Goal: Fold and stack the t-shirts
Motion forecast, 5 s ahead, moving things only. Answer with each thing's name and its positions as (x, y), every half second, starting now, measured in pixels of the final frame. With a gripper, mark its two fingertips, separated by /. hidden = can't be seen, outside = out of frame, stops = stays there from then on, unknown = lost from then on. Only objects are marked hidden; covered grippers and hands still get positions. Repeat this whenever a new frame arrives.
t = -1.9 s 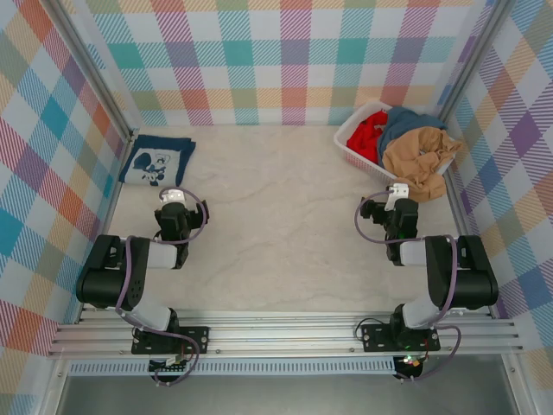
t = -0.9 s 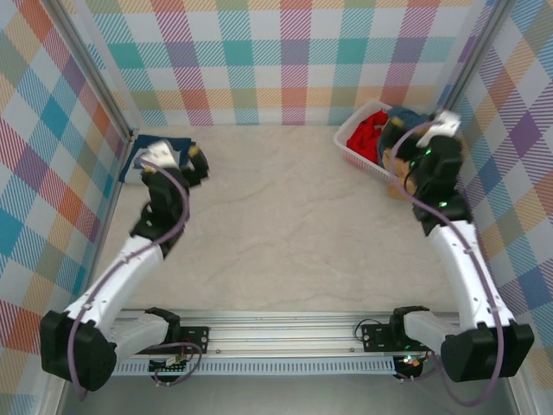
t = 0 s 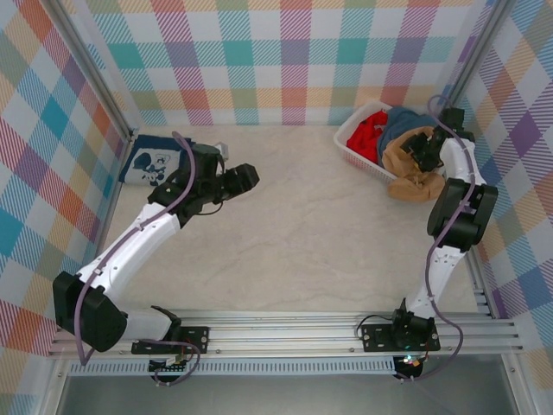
tan printed t-shirt: (416, 166) (416, 166) (357, 124) (308, 207) (296, 251) (296, 244) (289, 250) (272, 252) stops
robot's left gripper: (238, 184)/(255, 176) (237, 177)/(249, 172) (226, 175)/(239, 169) (207, 185)/(220, 178) (222, 209)/(235, 203) (249, 212)/(261, 207) (242, 186)/(254, 181) (237, 192)/(253, 189) (293, 233)/(313, 239) (297, 238)/(312, 243) (300, 228)/(301, 228)
robot's right gripper: (404, 151)/(414, 162) (416, 136)/(416, 136) (352, 53)/(352, 53) (328, 149)/(328, 149) (282, 219)/(282, 219) (315, 230)/(317, 230) (259, 228)/(259, 228) (267, 223)/(283, 227) (336, 250)/(347, 260) (330, 246)/(336, 253) (332, 235)/(332, 235)

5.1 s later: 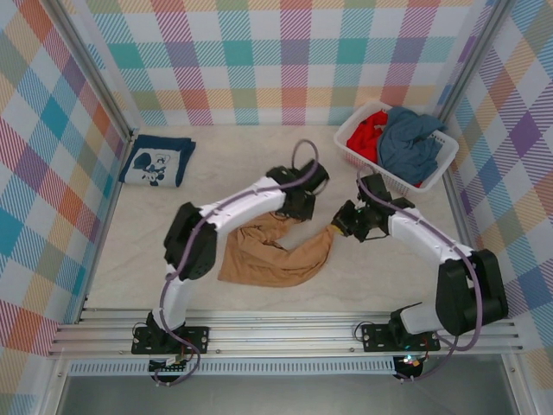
tan printed t-shirt: (274, 247) (270, 221) (267, 195) (266, 202) (266, 202) (266, 202) (266, 202) (266, 205) (266, 210) stops
robot's left gripper: (296, 212)/(296, 212) (220, 76)/(220, 76) (201, 188)/(201, 188) (190, 205)/(202, 195) (212, 181)/(220, 177) (218, 179)/(223, 177) (218, 176)/(218, 176) (215, 166)/(215, 166) (180, 226)/(180, 226) (172, 242)/(172, 241) (174, 241)/(174, 241)
robot's right gripper: (334, 226)/(334, 226) (361, 123)/(361, 123) (354, 206)/(354, 206) (357, 219)/(364, 226) (351, 218)/(359, 224) (352, 220)/(359, 226) (351, 221)/(358, 227) (357, 249)/(364, 256) (358, 249)/(363, 258) (360, 254)/(363, 265) (356, 262)/(360, 272)

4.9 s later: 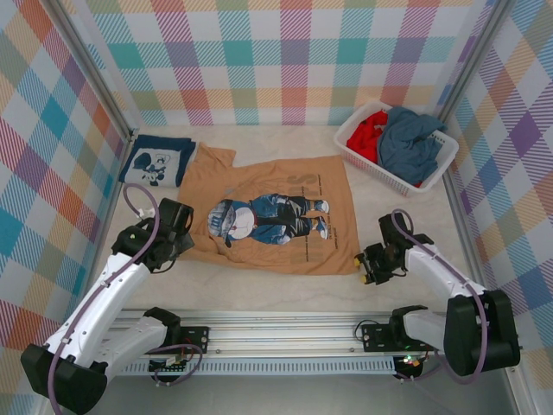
tan printed t-shirt: (266, 214) (266, 214) (266, 214) (266, 215) (248, 188) (239, 170) (238, 156) (232, 129) (192, 88) (226, 150) (249, 190)
robot's left gripper: (174, 241)/(174, 241) (174, 241)/(174, 241) (175, 241)/(175, 241) (176, 241)/(176, 241) (182, 177)/(182, 177) (119, 86)/(119, 86) (113, 17)/(113, 17) (116, 2)/(116, 2) (133, 94)/(133, 94) (198, 254)/(198, 254) (200, 275)/(200, 274)
robot's right gripper: (357, 265)/(361, 275) (353, 265)/(357, 274) (352, 264)/(358, 277) (353, 276)/(356, 281) (352, 181)/(352, 181) (389, 106)/(389, 107) (365, 77)/(365, 77) (342, 30)/(342, 30) (335, 88)/(335, 88) (335, 205)/(335, 205) (355, 219)/(355, 219)

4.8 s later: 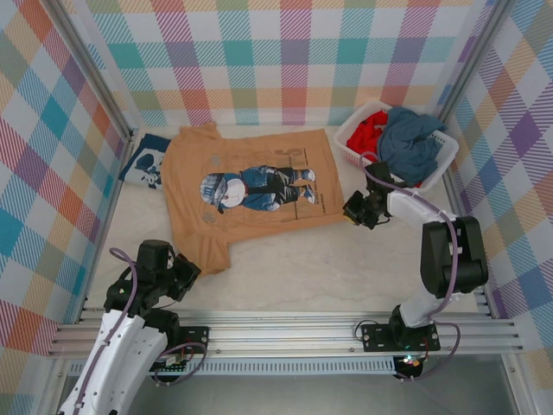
tan printed t-shirt: (246, 188) (252, 194) (258, 200) (262, 205) (263, 209) (262, 210) (262, 207) (262, 204) (262, 202) (262, 200) (262, 196)
robot's left gripper: (199, 272)/(199, 272) (202, 275)/(202, 275) (200, 275)/(200, 275) (197, 280)/(197, 280) (171, 275)/(171, 275) (181, 278)/(181, 278) (187, 236)/(187, 236) (191, 220)/(191, 220) (191, 203)/(191, 203) (189, 199)/(190, 199) (193, 180)/(193, 179)
robot's right gripper: (347, 217)/(347, 217) (361, 227)/(361, 227) (365, 243)/(365, 243) (368, 261)/(368, 261) (358, 265)/(358, 265) (363, 266)/(363, 266) (360, 246)/(360, 246) (360, 238)/(360, 238) (360, 233)/(360, 233) stops

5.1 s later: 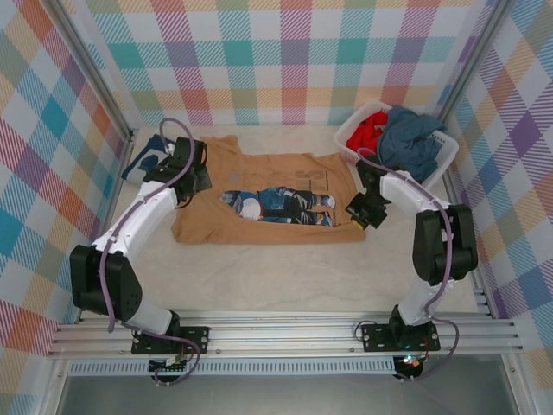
robot's left gripper: (192, 180)/(192, 180) (189, 176)/(189, 176) (188, 173)/(188, 173) (186, 172)/(186, 172) (183, 171)/(183, 171) (182, 170)/(186, 169) (158, 197)/(177, 187) (165, 245)/(178, 234) (177, 234)/(183, 228) (178, 231)/(178, 231) (174, 239)/(185, 230)
robot's right gripper: (358, 225)/(358, 226) (356, 220)/(356, 220) (355, 215)/(355, 216) (356, 212)/(356, 212) (355, 210)/(355, 210) (351, 205)/(355, 208) (357, 206)/(371, 217) (351, 223)/(363, 232) (354, 228)/(360, 234) (358, 227)/(359, 227) (360, 230)/(361, 230)

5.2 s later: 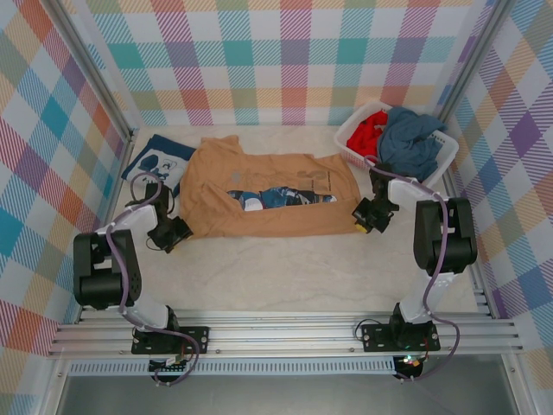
tan printed t-shirt: (264, 192) (264, 192) (266, 194) (270, 215) (272, 220) (273, 224) (275, 228) stops
robot's left gripper: (177, 246)/(187, 238) (180, 235)/(180, 235) (177, 232)/(177, 231) (177, 264)/(177, 264) (169, 238)/(182, 226) (196, 176)/(201, 171) (199, 159)/(203, 154) (197, 149)/(201, 141) (192, 141)/(200, 126) (200, 192)/(208, 182) (211, 238)/(219, 231)
robot's right gripper: (360, 229)/(361, 229) (361, 229)/(361, 229) (364, 231)/(364, 231) (373, 258)/(373, 258) (375, 261)/(387, 272) (369, 242)/(379, 251) (370, 241)/(379, 249) (369, 244)/(378, 252) (374, 235)/(386, 245) (370, 229)/(376, 234) (369, 234)/(372, 237)

